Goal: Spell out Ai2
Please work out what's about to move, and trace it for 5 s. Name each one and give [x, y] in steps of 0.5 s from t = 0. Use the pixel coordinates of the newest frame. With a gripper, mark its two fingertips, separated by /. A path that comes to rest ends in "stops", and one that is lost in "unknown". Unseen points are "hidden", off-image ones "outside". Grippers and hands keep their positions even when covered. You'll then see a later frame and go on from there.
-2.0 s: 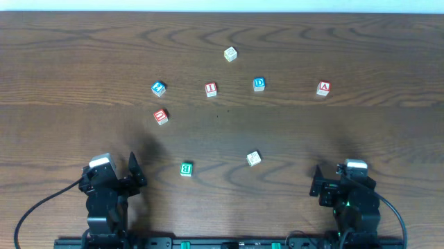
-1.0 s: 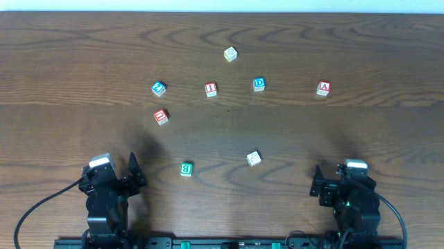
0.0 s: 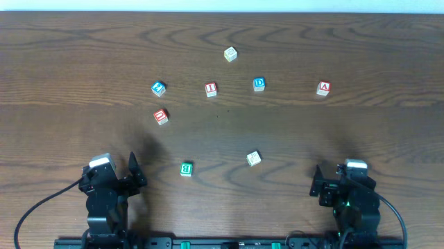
robot's right gripper: [318, 167]/[355, 170] [320, 158]/[356, 161] [313, 122]/[350, 119] [274, 57]/[304, 50] [215, 78]/[242, 64] [192, 121]/[213, 105] [196, 104]/[222, 88] [192, 85]/[218, 73] [198, 88]/[221, 78] [203, 93]/[220, 85] [206, 91]/[217, 86]

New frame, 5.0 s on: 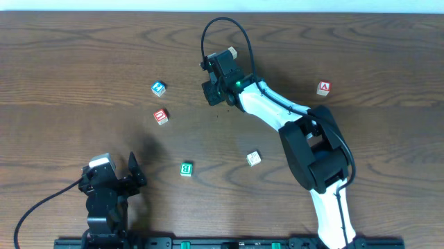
robot's right gripper: [206, 91]/[217, 86] [208, 91]/[216, 87] [208, 90]/[216, 87] [208, 87]/[216, 84] [220, 99]/[227, 97] [228, 99]/[235, 98] [225, 108]/[233, 108] [226, 105]/[233, 105] [225, 107]/[233, 108] stops

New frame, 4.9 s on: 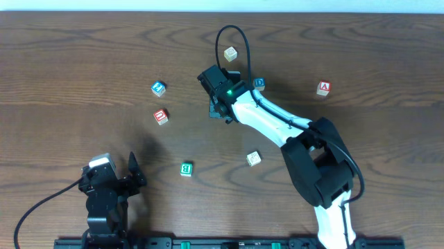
robot's right gripper: [224, 109]/[231, 109] [223, 107]/[230, 107] [225, 105]/[233, 105] [225, 106]/[232, 106] [224, 114]/[236, 114] [224, 112]/[239, 113] [218, 109]/[239, 109] [220, 55]/[247, 55] [259, 54]/[292, 56] [295, 43]/[330, 52] [287, 49]/[320, 56]

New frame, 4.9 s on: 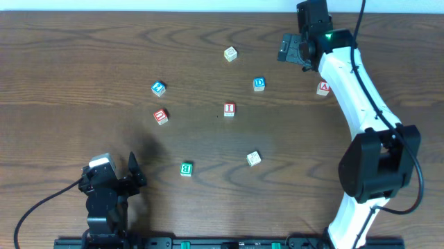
robot's right gripper: [287, 50]/[321, 57] [287, 49]/[320, 56] [298, 41]/[332, 48] [320, 62]/[346, 71] [312, 80]/[336, 88] [311, 85]/[329, 92] [312, 86]/[327, 92] [313, 86]/[326, 91] [315, 87]/[324, 90] [316, 87]/[323, 90] [322, 53]/[330, 56]

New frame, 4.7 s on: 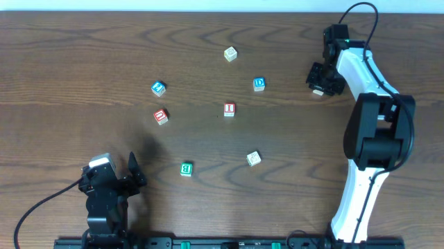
red letter A block: [321, 87] hidden hidden hidden hidden hidden hidden [212, 106] [213, 107] stops
robot's right gripper: [316, 87]/[323, 90] [296, 36]/[304, 39] [206, 60]/[215, 60] [200, 80]/[208, 80] [203, 90]/[211, 90] [206, 102]/[214, 101] [207, 104]/[215, 103] [210, 109]/[218, 108] [210, 111]/[218, 110] [210, 113]/[218, 112] [207, 114]/[219, 112]

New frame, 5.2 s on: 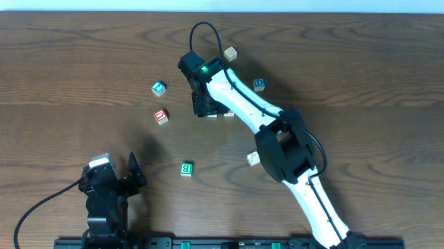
robot's left gripper: [97, 164]/[131, 154] [97, 164]/[131, 154] [97, 164]/[131, 154] [97, 164]/[131, 154] [97, 164]/[131, 154] [97, 164]/[131, 154] [97, 164]/[131, 154] [97, 164]/[131, 154] [109, 160]/[142, 153] [117, 153]/[147, 147] [119, 149]/[147, 143]
robot's right gripper: [207, 114]/[219, 112] [204, 108]/[218, 106] [202, 95]/[218, 94] [220, 51]/[243, 49] [233, 51]/[255, 49] [277, 93]/[307, 92] [291, 137]/[331, 137] stops

